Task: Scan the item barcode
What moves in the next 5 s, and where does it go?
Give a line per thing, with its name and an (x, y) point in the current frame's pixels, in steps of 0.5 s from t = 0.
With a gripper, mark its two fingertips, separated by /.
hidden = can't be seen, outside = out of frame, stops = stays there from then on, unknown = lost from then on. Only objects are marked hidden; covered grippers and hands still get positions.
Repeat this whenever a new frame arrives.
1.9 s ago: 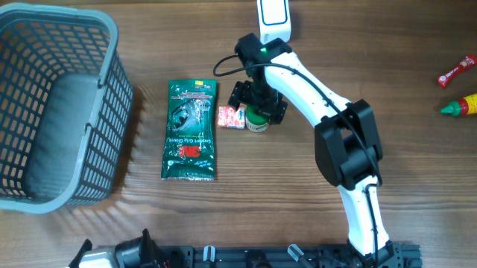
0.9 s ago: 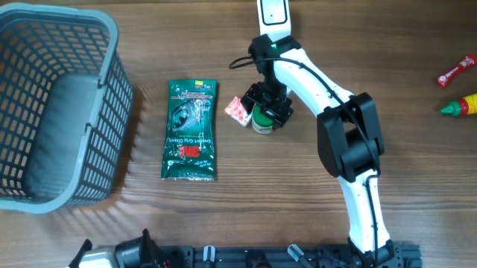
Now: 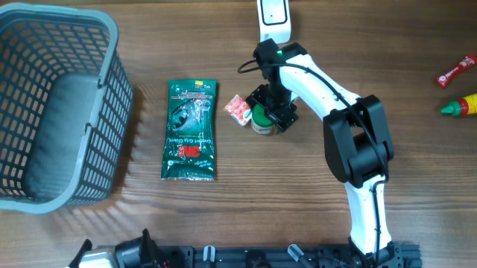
small jar with green lid: (263, 121) (264, 122) (281, 123) (303, 139) (296, 163) (301, 138) (307, 81) (307, 35) hidden hidden hidden
robot's right gripper: (255, 114)/(277, 132) (253, 118)/(268, 132) (276, 119)/(296, 131) (287, 135)/(306, 148) (274, 172)/(287, 189) (286, 127)/(301, 137) (314, 72)/(333, 82) (301, 31)/(323, 32) (280, 6)/(302, 4) outside outside/(374, 5)

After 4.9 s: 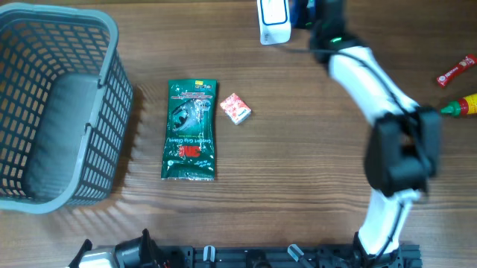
small jar with green lid: hidden (464, 86) (467, 126) stops
small red and white packet: (236, 109) (236, 109) (236, 109) (236, 109) (236, 109) (236, 109) (235, 109) (240, 115) (270, 146) (280, 164) (291, 128)
robot's right gripper: outside/(332, 2) (466, 79)/(475, 102) (467, 112)/(474, 144) outside (337, 61)/(358, 93) (243, 95)/(259, 109) (239, 104)/(249, 115) (244, 115)/(245, 116) (291, 148)/(291, 149) (289, 163)/(290, 164) (300, 163)/(301, 164)

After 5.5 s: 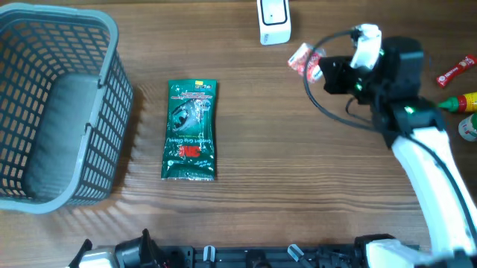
small red and white packet: (307, 62) (288, 24) (277, 5) (302, 0) hidden (445, 84) stops
green 3M gloves package: (189, 130) (189, 130) (189, 130) (189, 130) (189, 130) (189, 130) (189, 130) (189, 130) (187, 132) (216, 136) (267, 139)
robot's right gripper: (321, 61)/(322, 61) (298, 24)/(299, 24) (287, 6)/(288, 5) outside (462, 68)/(463, 69) (439, 59)/(463, 86) (309, 56)/(333, 76) (212, 106)/(239, 98) (194, 113)/(215, 102) (196, 117)/(196, 116) (279, 107)/(279, 107)

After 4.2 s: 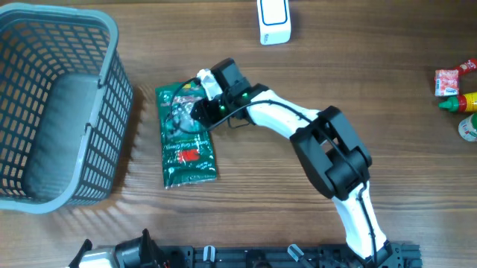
green 3M gloves package: (186, 134) (237, 137) (288, 141) (305, 154) (309, 160) (305, 147) (303, 142) (301, 140) (300, 139) (300, 138) (300, 135)
robot's left gripper: (91, 238)/(145, 229) (91, 238)/(145, 229) (91, 238)/(145, 229) (91, 238)/(145, 229) (91, 238)/(145, 229) (91, 238)/(145, 229) (91, 238)/(145, 229) (104, 211)/(162, 218) (176, 163)/(202, 187) (193, 137)/(220, 149) (228, 132)/(260, 145)
robot's right gripper: (192, 115)/(204, 108) (227, 113)/(228, 113) (301, 104)/(301, 104) (339, 147)/(339, 147) (316, 149)/(316, 149) (321, 133)/(321, 134) (319, 133)/(319, 133) (317, 133)/(317, 133) (316, 130)/(316, 130) stops

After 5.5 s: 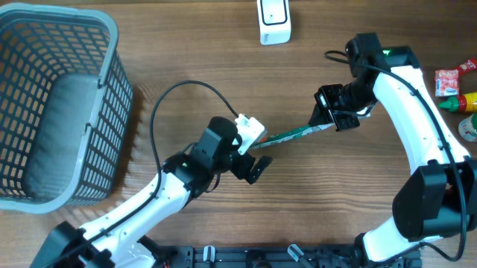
green 3M gloves package: (300, 132) (302, 133) (294, 137) (293, 136) (290, 137) (292, 138) (311, 128) (303, 106) (299, 117) (292, 114) (275, 83)
robot's left gripper: (245, 136)/(270, 160) (266, 151)/(266, 151) (268, 158)/(268, 158) (266, 157)/(266, 157) (266, 157)/(266, 157) (265, 156)/(267, 158) (252, 149)/(276, 169) (233, 149)/(263, 168) (207, 142)/(242, 157) (200, 153)/(237, 167) (188, 149)/(227, 160)
robot's right gripper: (311, 125)/(311, 125) (310, 125)/(310, 125) (324, 89)/(345, 114) (328, 95)/(350, 124) (291, 110)/(315, 130) (294, 128)/(297, 130) (326, 133)/(326, 133) (315, 112)/(315, 113) (306, 130)/(306, 130) (307, 102)/(307, 102) (286, 65)/(286, 65)

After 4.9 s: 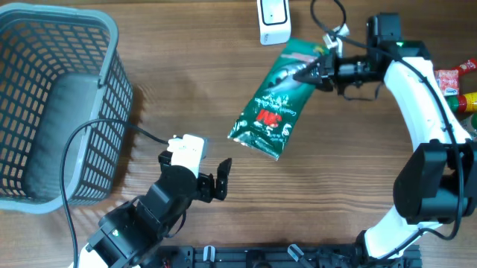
green 3M gloves package: (280, 98) (262, 52) (258, 38) (313, 38) (383, 65) (407, 83) stops
robot's left gripper: (190, 150)/(229, 161) (181, 146)/(221, 155) (176, 145)/(217, 152) (175, 145)/(216, 151) (177, 145)/(218, 152) (172, 132)/(215, 136) (166, 134)/(209, 136) stops
robot's right gripper: (292, 75)/(293, 75) (273, 27)/(273, 27) (272, 28)/(272, 28) (313, 23)/(314, 23) (436, 66)/(436, 67) (449, 61)/(468, 90) outside (414, 126)/(441, 155) (410, 125)/(454, 142) (366, 140)/(414, 133) (354, 142)/(401, 130)

